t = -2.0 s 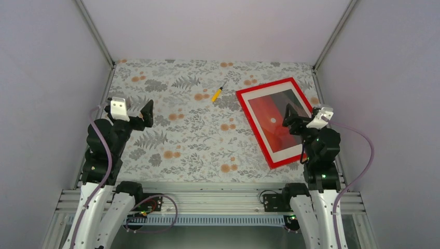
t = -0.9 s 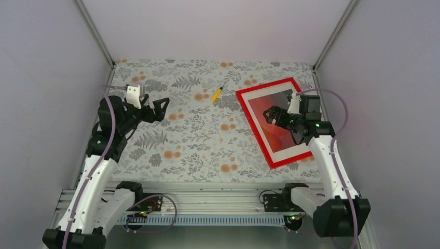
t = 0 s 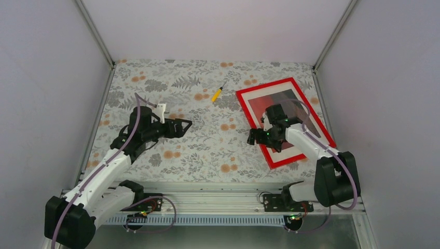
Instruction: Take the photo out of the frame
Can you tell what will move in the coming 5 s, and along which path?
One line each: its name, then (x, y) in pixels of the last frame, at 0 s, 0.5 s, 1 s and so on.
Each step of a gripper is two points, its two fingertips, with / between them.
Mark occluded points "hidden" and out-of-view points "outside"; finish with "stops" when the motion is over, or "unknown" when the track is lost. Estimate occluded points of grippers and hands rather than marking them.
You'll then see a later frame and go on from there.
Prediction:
red picture frame: (283, 120) (283, 120) (283, 120) (283, 120) (280, 120) (269, 119) (261, 119) (257, 120) (256, 120) (255, 119) (249, 114)
robot's left gripper: (176, 121)/(191, 122) (177, 124)/(193, 125) (177, 126)/(192, 126) (177, 127)/(192, 127) (178, 129)/(193, 129) (178, 131)/(193, 131) (178, 134)/(193, 134) (183, 138)/(196, 138) (204, 140)/(216, 142) (213, 138)/(222, 141) (214, 138)/(221, 140)
robot's right gripper: (248, 142)/(266, 145) (242, 147)/(261, 150) (238, 145)/(258, 147) (245, 146)/(265, 149) (244, 146)/(263, 148) (223, 145)/(241, 145) (207, 139)/(224, 138) (238, 115)/(256, 119) (283, 116)/(295, 126) (283, 119)/(288, 122) (278, 112)/(282, 114)

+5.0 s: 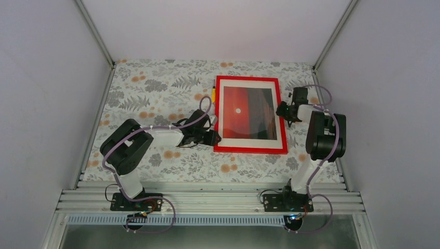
red picture frame: (249, 113) (231, 110) (221, 111) (220, 112) (219, 114) (220, 113) (220, 113) (220, 112) (220, 113) (222, 114) (223, 113)
yellow screwdriver: (214, 92) (194, 93) (181, 94) stops
robot's left gripper: (214, 138)/(221, 140) (199, 138)/(207, 139) (190, 141)/(198, 142) (187, 139)/(195, 140) (185, 139)/(192, 139) (185, 137)/(190, 137) (183, 133)/(188, 133) (182, 129)/(186, 129) stops
robot's right gripper: (277, 111)/(281, 113) (259, 106)/(263, 107) (248, 105)/(252, 106) (246, 108)/(251, 110) (245, 117)/(252, 118) (235, 127)/(247, 127) (211, 149)/(223, 137) (206, 160)/(215, 143) (209, 154)/(214, 141) (211, 147)/(215, 137) (215, 141)/(216, 139)

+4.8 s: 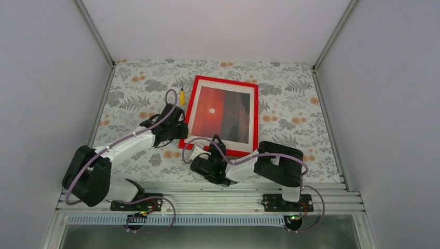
red picture frame: (223, 116) (224, 111) (225, 101) (227, 93) (241, 92) (245, 103) (236, 108) (232, 113) (229, 117) (229, 120) (229, 124)
robot's left gripper: (183, 130)/(187, 130) (176, 119)/(186, 119) (151, 114)/(172, 110) (145, 121)/(165, 116) (157, 122)/(176, 118) (177, 130)/(192, 125) (194, 136)/(203, 129) (202, 135)/(205, 130) (203, 138)/(204, 135) (204, 143)/(205, 141) (203, 149)/(205, 147)
robot's right gripper: (213, 144)/(216, 138) (215, 137)/(217, 134) (221, 125)/(223, 122) (232, 111)/(235, 109) (251, 110)/(254, 110) (255, 121)/(257, 123) (250, 127)/(251, 130) (246, 133)/(248, 138) (250, 139)/(256, 149) (245, 126)/(262, 135) (255, 112)/(272, 117)

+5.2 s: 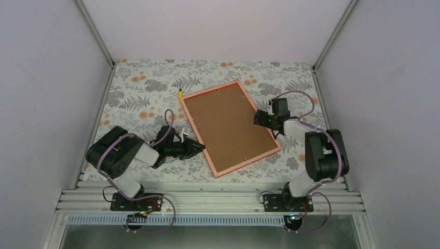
red picture frame: (229, 125) (232, 126) (230, 126) (220, 128) (217, 130) stops
yellow screwdriver: (181, 95) (181, 95) (181, 95) (181, 95) (181, 95) (181, 95) (181, 95) (181, 95) (180, 95) (178, 96) (168, 112)
robot's left gripper: (203, 150)/(205, 148) (203, 148)/(205, 146) (196, 140)/(201, 139) (182, 141)/(190, 140) (173, 127)/(187, 125) (165, 105)/(179, 103) (168, 99)/(180, 96) (171, 98)/(182, 96) (172, 99)/(181, 97) (172, 99)/(176, 99) (164, 116)/(168, 116)
robot's right gripper: (255, 117)/(271, 121) (255, 125)/(269, 128) (252, 132)/(265, 136) (239, 138)/(253, 141) (240, 136)/(254, 138) (241, 129)/(256, 129) stops

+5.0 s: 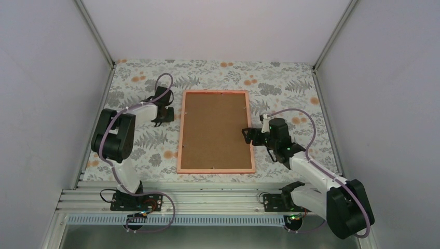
yellow screwdriver: (168, 113) (167, 116) (175, 117) (183, 118) (206, 122) (220, 128) (225, 132) (227, 133) (228, 133) (232, 130) (236, 133)
robot's left gripper: (164, 117)/(168, 117) (163, 118)/(169, 117) (167, 119)/(170, 119) (182, 117)/(186, 118) (208, 125)/(211, 127) (218, 130)/(221, 131) (225, 135)/(226, 136) (226, 136)/(227, 137) (221, 134)/(228, 138) (220, 133)/(234, 143) (223, 131)/(235, 139)
robot's right gripper: (242, 130)/(257, 130) (243, 131)/(257, 131) (242, 131)/(256, 131) (237, 129)/(249, 127) (230, 129)/(237, 128) (228, 128)/(231, 127) (226, 128)/(227, 126) (226, 127)/(225, 127) (227, 127)/(227, 127) (229, 127)/(229, 128) (231, 130)/(231, 131)

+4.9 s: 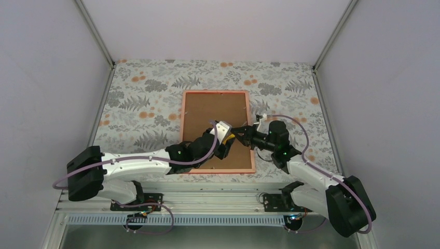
red picture frame: (217, 130) (217, 130) (217, 130) (217, 130) (217, 130) (217, 130) (217, 130) (217, 130) (212, 130) (203, 136) (203, 137)
yellow screwdriver: (236, 133) (236, 133) (236, 133) (236, 133) (234, 133) (227, 133) (226, 135) (227, 141) (228, 142) (226, 144) (226, 145)
robot's left gripper: (223, 131)/(235, 139) (226, 134)/(235, 140) (228, 136)/(234, 141) (230, 137)/(234, 141) (230, 138)/(233, 141) (220, 138)/(223, 140) (219, 140)/(222, 142) (221, 145)/(224, 147) (221, 146)/(224, 148) (219, 149)/(222, 151) (218, 150)/(221, 152)
robot's right gripper: (231, 130)/(231, 131) (232, 131)/(232, 132) (232, 131)/(232, 132) (232, 131)/(232, 132) (231, 131)/(231, 132) (237, 119)/(242, 125) (247, 130)/(256, 133) (247, 139)/(253, 140) (244, 142)/(246, 142) (236, 143)/(239, 143) (237, 146)/(240, 146)

